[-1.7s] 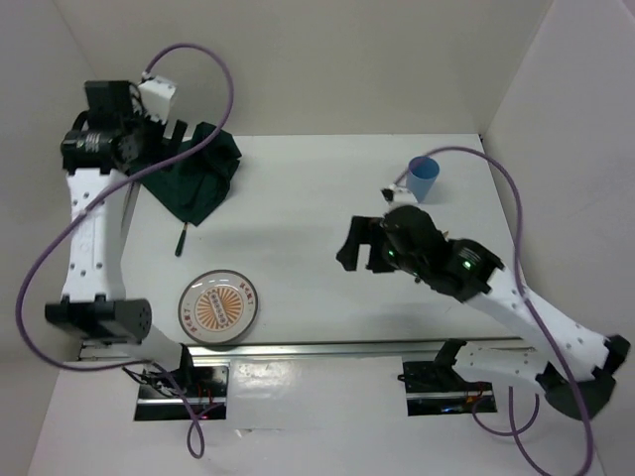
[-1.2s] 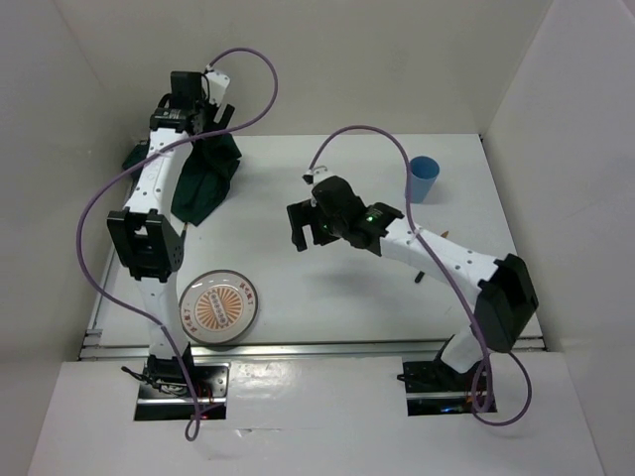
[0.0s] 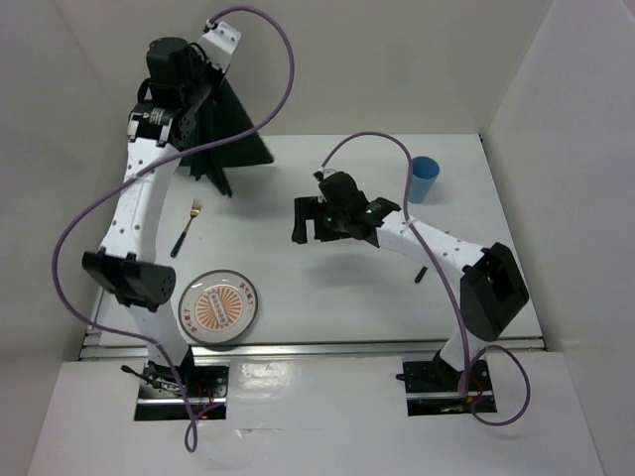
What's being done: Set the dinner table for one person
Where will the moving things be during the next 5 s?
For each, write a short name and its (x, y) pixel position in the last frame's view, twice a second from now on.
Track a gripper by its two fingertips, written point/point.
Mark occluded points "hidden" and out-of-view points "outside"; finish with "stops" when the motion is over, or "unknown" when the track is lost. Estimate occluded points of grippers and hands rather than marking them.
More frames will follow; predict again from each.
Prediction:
dark green cloth placemat: (220, 135) (280, 207) (285, 251) (285, 253) (285, 253) (285, 253) (294, 251) (307, 249) (311, 243) (310, 235) (310, 234)
robot's left gripper: (214, 73)/(214, 73) (234, 143)/(234, 143) (246, 205)/(246, 205) (244, 211)/(244, 211) (243, 211)/(243, 211) (243, 213)/(243, 213) (230, 196)/(230, 196) (209, 195)/(209, 195) (242, 188)/(242, 188) (225, 176)/(251, 180) (201, 241)/(224, 249)
robot's right gripper: (293, 238)/(323, 234) (329, 240)/(362, 238) (341, 271)/(374, 269) (360, 276)/(385, 286) (352, 278)/(372, 286) (357, 284)/(361, 286) (378, 223)/(379, 223) (411, 189)/(411, 189) (383, 189)/(383, 189) (362, 152)/(390, 157) (370, 246)/(398, 255)

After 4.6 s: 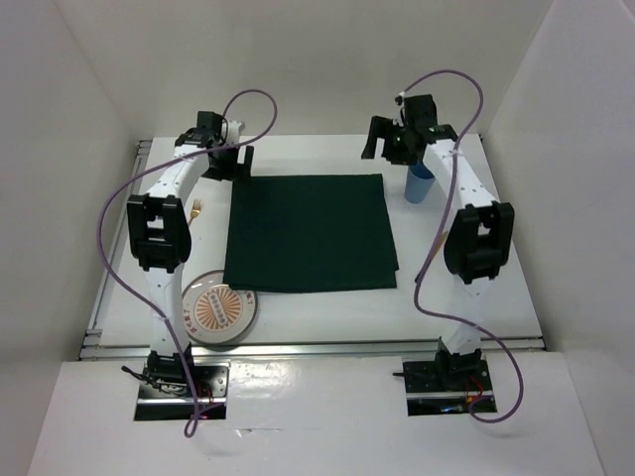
plate with orange pattern: (218, 306) (218, 306) (218, 306) (217, 307) (209, 312) (218, 307) (301, 205) (308, 233) (307, 242) stops
robot's left gripper: (224, 179)/(251, 183) (198, 244)/(219, 252) (176, 281)/(196, 294) (157, 272)/(183, 282) (147, 275)/(176, 285) (131, 255)/(165, 263) (130, 248)/(165, 255) (134, 238)/(166, 242) (137, 234)/(168, 239) (140, 237)/(170, 245) (164, 240)/(188, 252)
robot's right gripper: (362, 157)/(390, 162) (370, 247)/(398, 256) (341, 264)/(368, 269) (257, 310)/(278, 313) (244, 324)/(244, 324) (241, 324)/(242, 324) (325, 228)/(325, 228) (332, 262)/(332, 263) (330, 262)/(331, 263) (330, 239)/(350, 257) (362, 235)/(388, 251)

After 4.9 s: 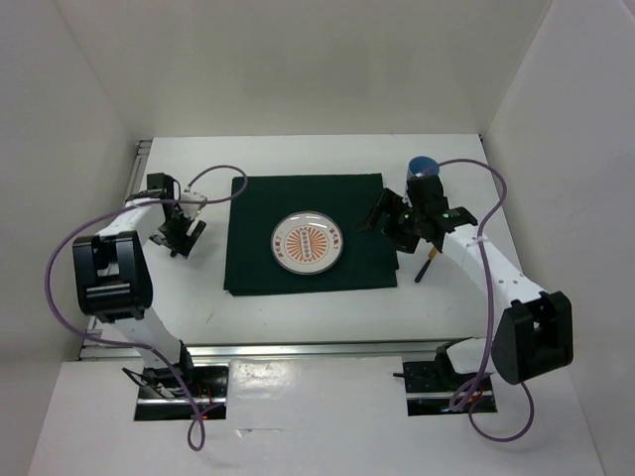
gold fork with dark handle: (186, 228) (186, 228) (187, 233) (216, 202) (243, 231) (250, 238) stops
gold knife with dark handle: (432, 257) (432, 257) (432, 257) (432, 257) (432, 257) (432, 257) (432, 257) (431, 256) (425, 249) (427, 209) (365, 230)
robot's left gripper: (162, 244)/(187, 256) (174, 236)/(187, 242) (184, 244)/(184, 244) (216, 216)/(216, 216) (250, 246)/(250, 246) (250, 251)/(250, 251) (237, 252)/(265, 250) (233, 223)/(262, 222) (196, 198)/(228, 196) (176, 195)/(209, 191) (167, 201)/(201, 198)
robot's right gripper: (359, 229)/(385, 244) (369, 241)/(397, 256) (373, 236)/(402, 251) (376, 243)/(404, 260) (383, 247)/(411, 265) (387, 254)/(416, 273) (402, 269)/(432, 285) (411, 258)/(436, 270) (419, 268)/(419, 268) (429, 233)/(432, 234) (367, 246)/(370, 246)

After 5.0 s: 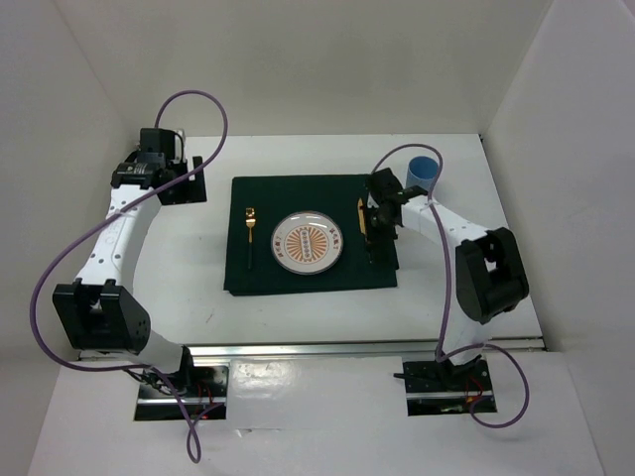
blue plastic cup: (421, 179) (421, 179) (421, 179) (421, 179) (421, 179) (419, 176) (365, 164) (353, 179) stops
robot's left gripper: (167, 201)/(201, 198) (168, 204)/(202, 202) (170, 207)/(204, 205) (167, 207)/(201, 206) (158, 206)/(193, 206) (151, 208)/(186, 206) (152, 209)/(187, 207) (153, 212)/(188, 210) (155, 212)/(189, 210) (154, 213)/(189, 211) (149, 221)/(185, 219)
robot's right gripper: (367, 246)/(370, 246) (364, 253)/(367, 254) (355, 250)/(372, 251) (384, 168)/(410, 174) (429, 171)/(449, 181) (433, 177)/(433, 177) (375, 163)/(375, 163) (368, 175)/(368, 175) (353, 180)/(377, 182) (357, 157)/(388, 161) (401, 204)/(436, 213)

